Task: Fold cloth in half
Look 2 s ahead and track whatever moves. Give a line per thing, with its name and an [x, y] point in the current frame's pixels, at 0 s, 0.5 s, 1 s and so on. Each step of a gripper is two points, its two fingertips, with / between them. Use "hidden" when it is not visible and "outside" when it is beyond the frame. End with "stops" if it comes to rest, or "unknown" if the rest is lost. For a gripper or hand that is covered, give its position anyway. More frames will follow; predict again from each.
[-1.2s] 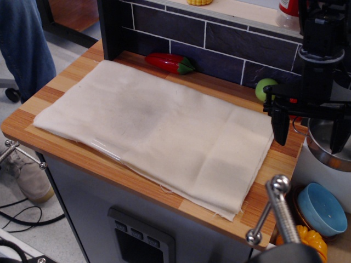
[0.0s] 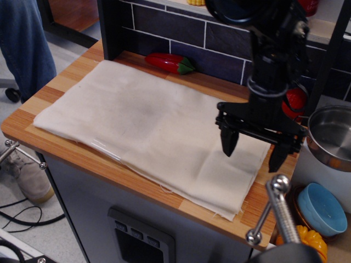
cream-colored cloth: [160, 134] [164, 132] [163, 129] [155, 122] [147, 115]
black robot gripper: [228, 156]/[273, 172] [235, 155]/[270, 169] [231, 144]/[258, 155] [210, 119]/[231, 127] [188, 93]/[204, 99]

